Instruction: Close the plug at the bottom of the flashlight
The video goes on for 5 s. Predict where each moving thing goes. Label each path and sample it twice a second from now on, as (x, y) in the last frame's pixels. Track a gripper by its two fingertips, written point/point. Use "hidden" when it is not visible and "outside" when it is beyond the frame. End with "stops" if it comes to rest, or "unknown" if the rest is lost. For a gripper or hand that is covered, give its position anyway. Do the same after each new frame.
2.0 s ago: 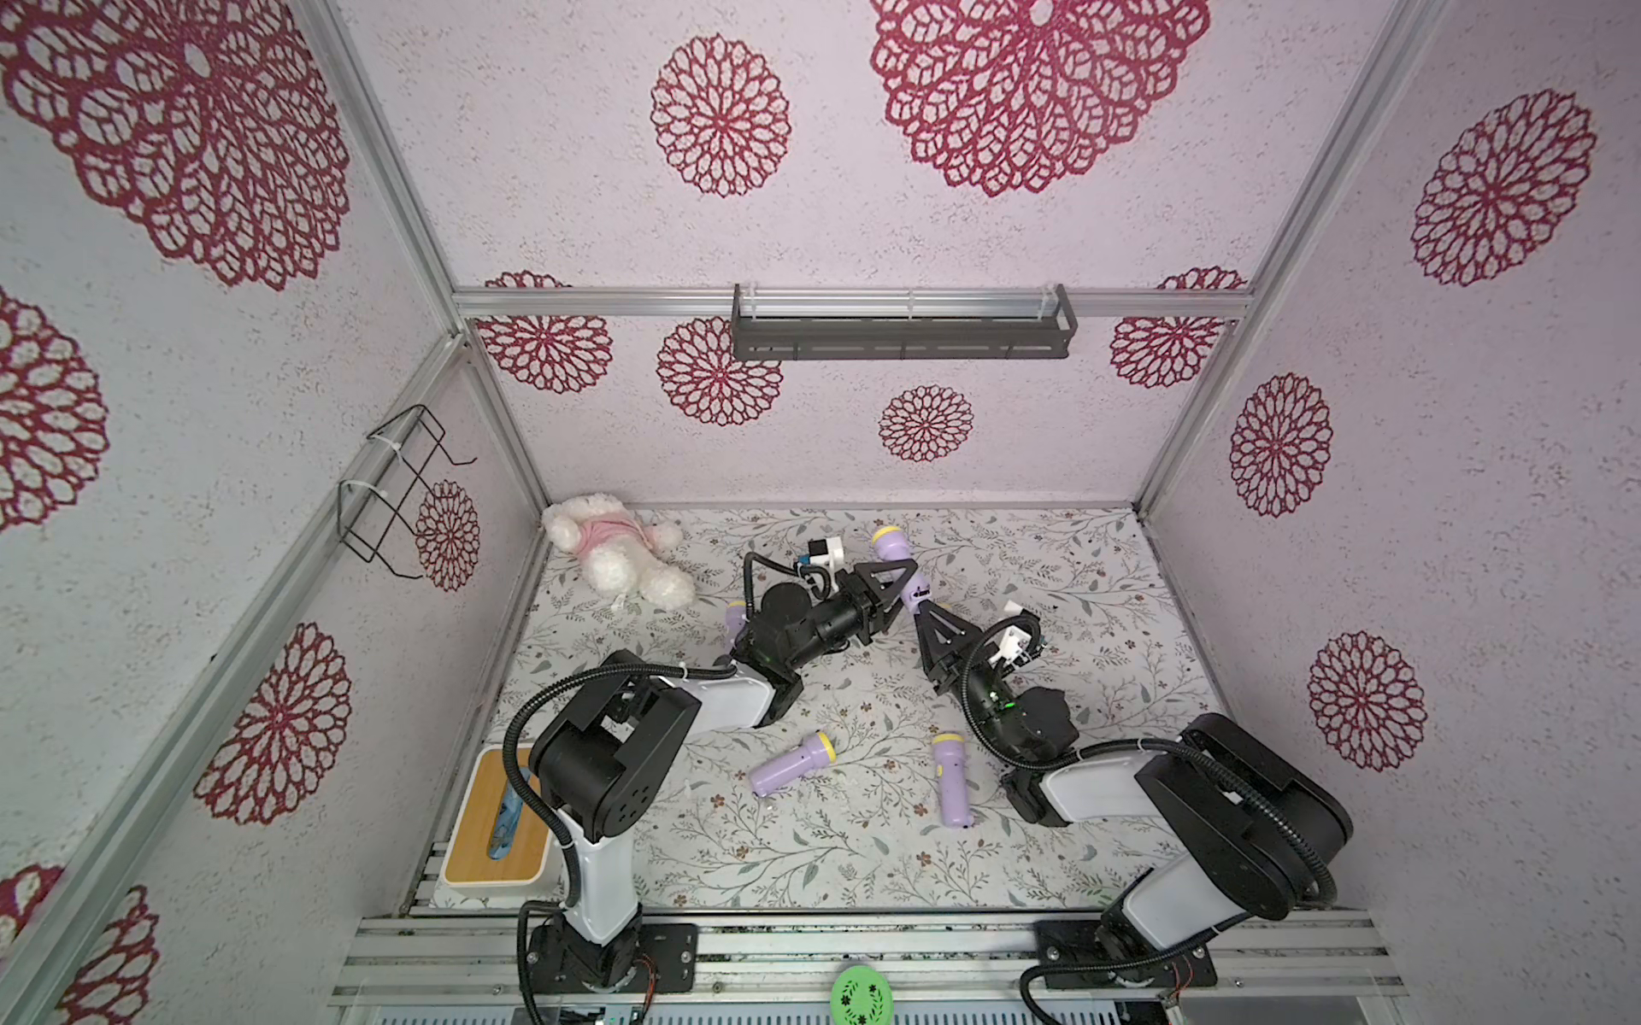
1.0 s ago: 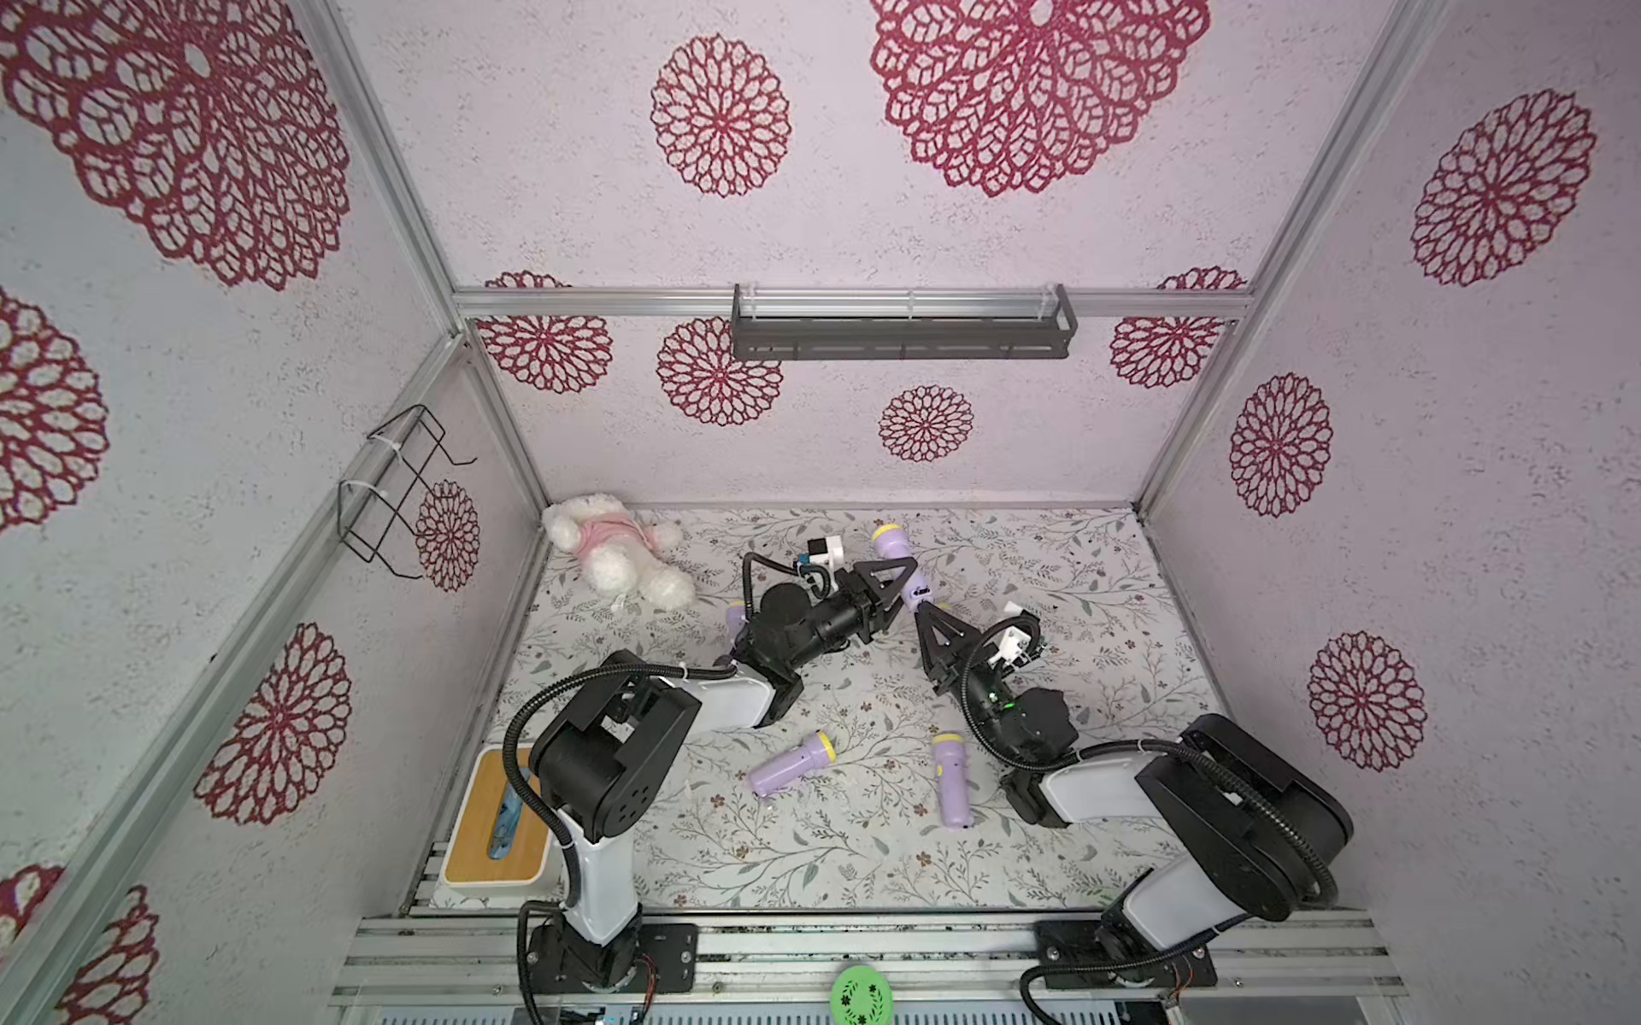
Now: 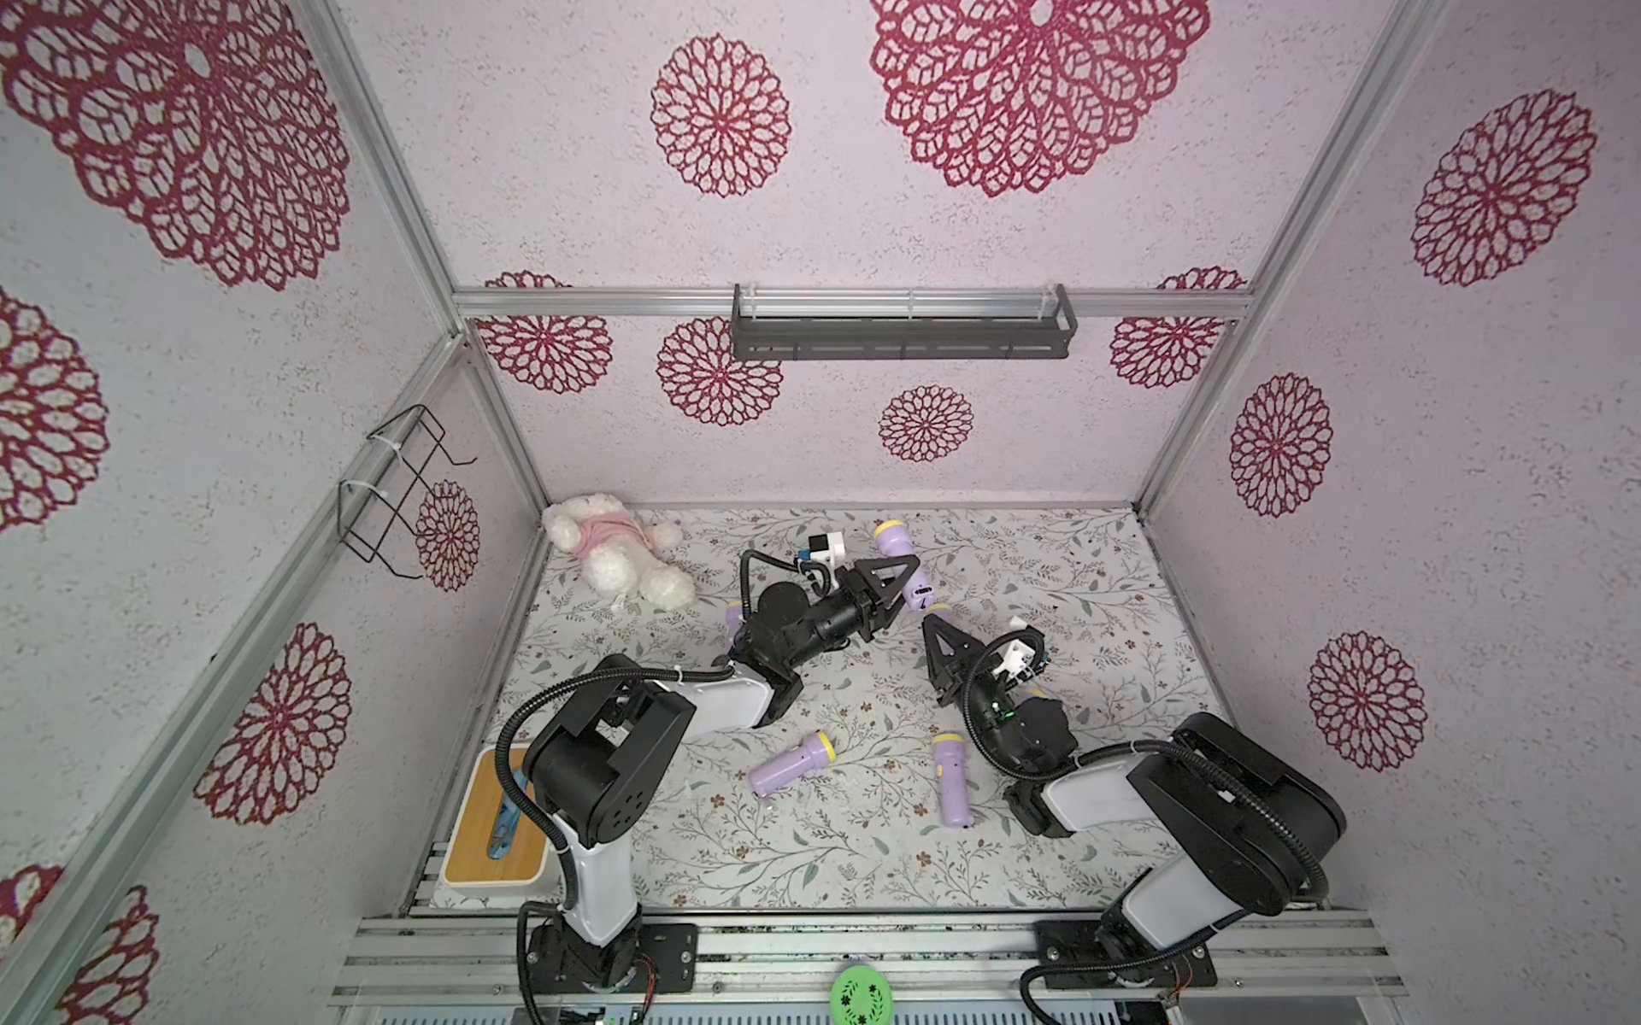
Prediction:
purple flashlight with yellow rim: (905, 564) (893, 562) (877, 564) (851, 579) (824, 625) (810, 639) stops
robot's left gripper: (916, 577)/(916, 561) (902, 577)/(902, 562) (886, 580)/(890, 565) (849, 597)/(866, 584) (808, 654)/(830, 647) (797, 650)/(820, 646) (789, 653)/(811, 651) (785, 652)/(807, 651) (776, 650)/(809, 650) (776, 638)/(817, 639) (780, 633)/(846, 642)
robot's right gripper: (930, 615)/(928, 620) (940, 605)/(936, 613) (953, 603)/(949, 621) (977, 607)/(1004, 627) (982, 655)/(1033, 665) (980, 677)/(1033, 686) (976, 683)/(1027, 690) stops

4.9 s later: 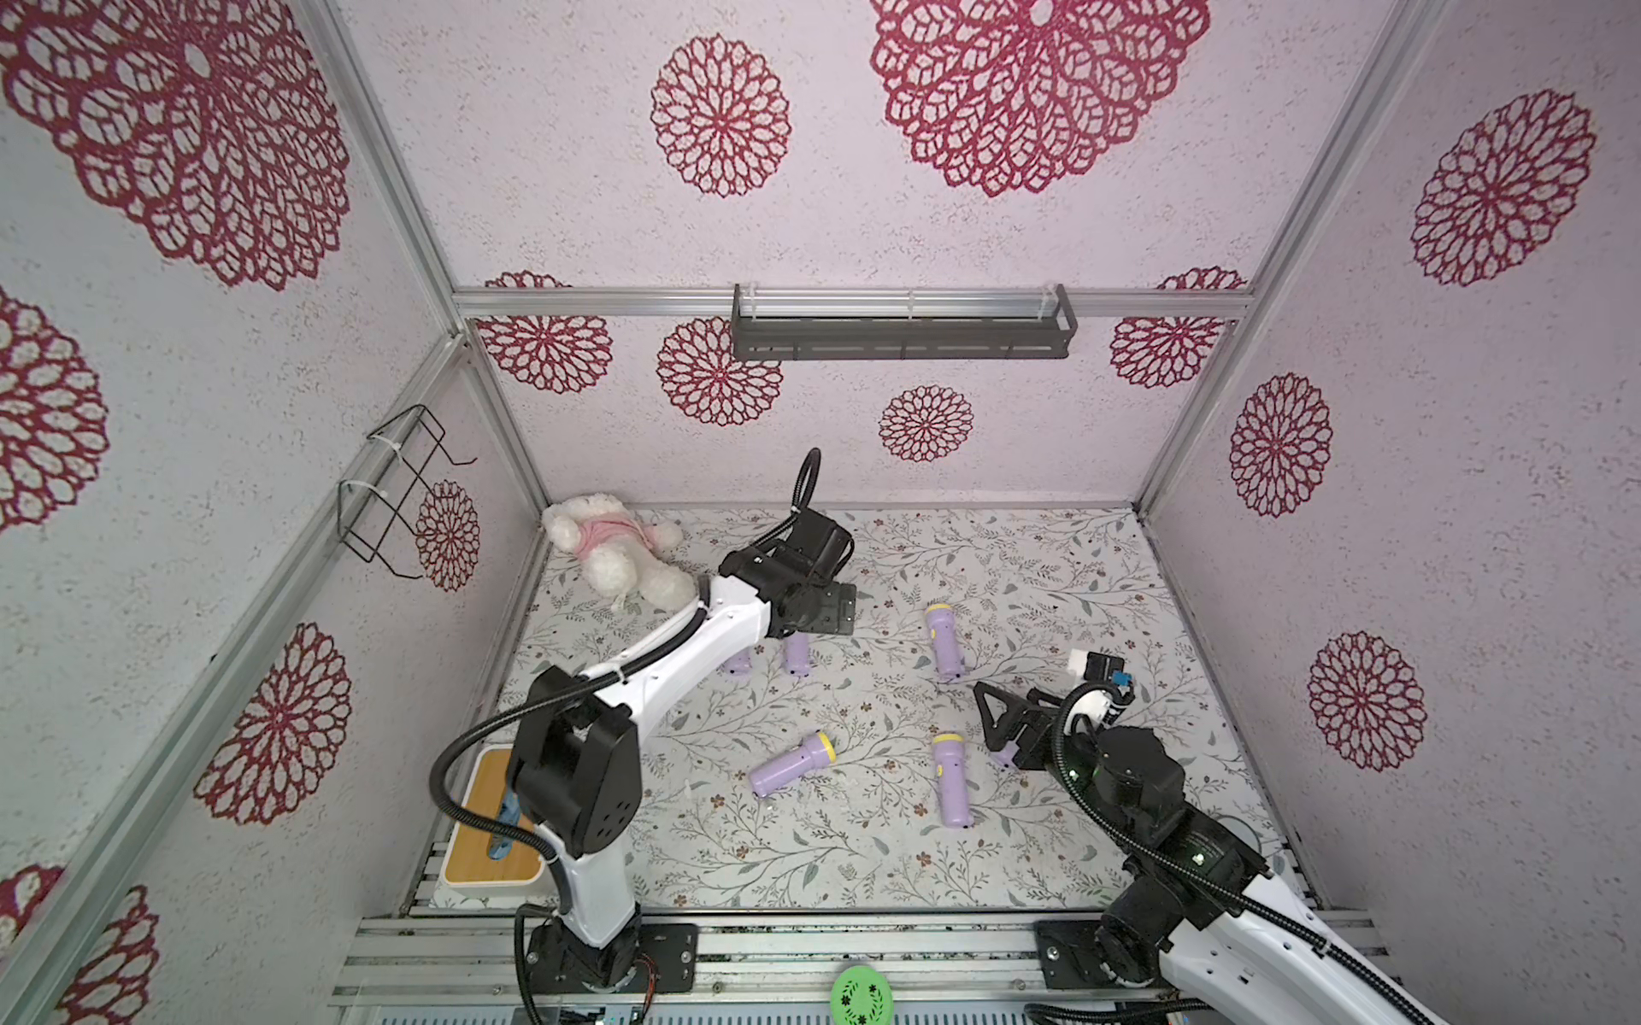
purple flashlight with yellow rim: (792, 764) hidden hidden hidden hidden (813, 779) (818, 781) (826, 785) (845, 747) (871, 651) (872, 584)
robot's left gripper: (780, 611)/(843, 615) (762, 747)/(827, 767) (751, 764)/(815, 784) (761, 768)/(813, 785) (779, 776)/(816, 788) (789, 781)/(827, 792) (796, 792)/(839, 805) (802, 792)/(836, 802) (813, 777)/(837, 784) (868, 638)/(894, 638) (872, 601)/(891, 592)
robot's right gripper: (975, 688)/(1026, 695) (972, 693)/(1023, 700) (970, 694)/(1020, 701) (967, 694)/(1016, 701) (965, 694)/(1015, 701) (964, 695)/(1013, 703) (963, 694)/(1013, 702) (964, 697)/(1013, 704) (963, 702)/(1011, 710) (959, 694)/(1005, 703) (921, 648)/(944, 665)

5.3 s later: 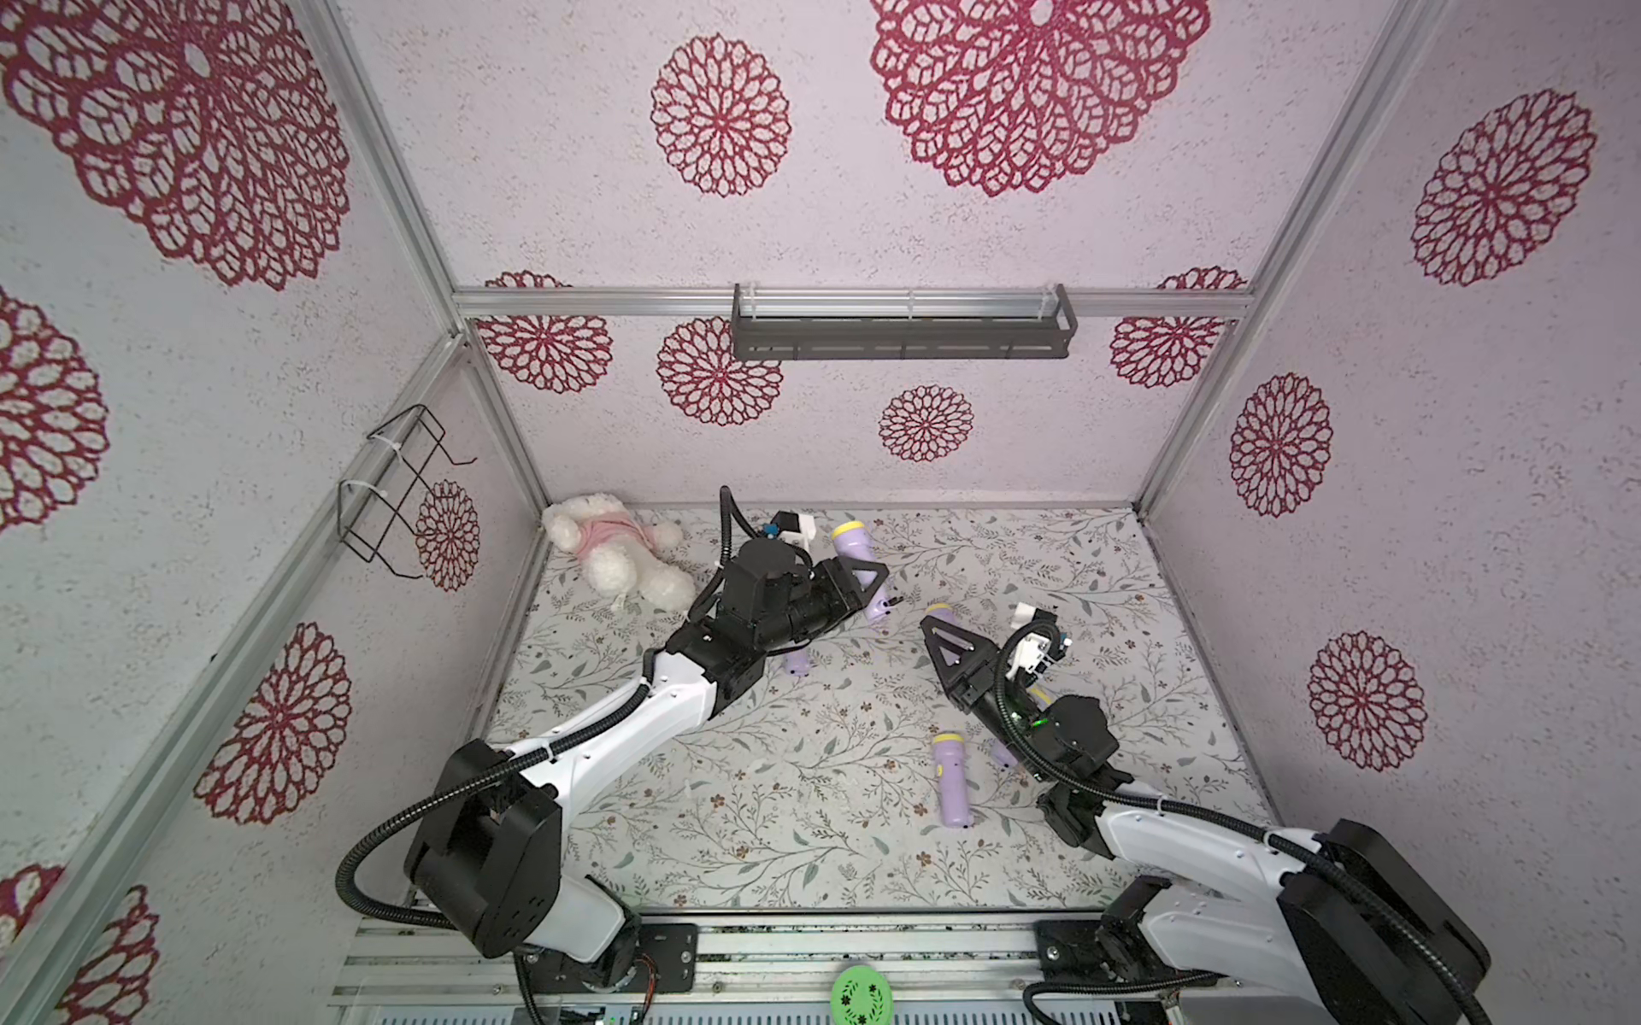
robot's right gripper: (925, 620)/(928, 637) (924, 611)/(911, 630) (914, 597)/(900, 613) stops

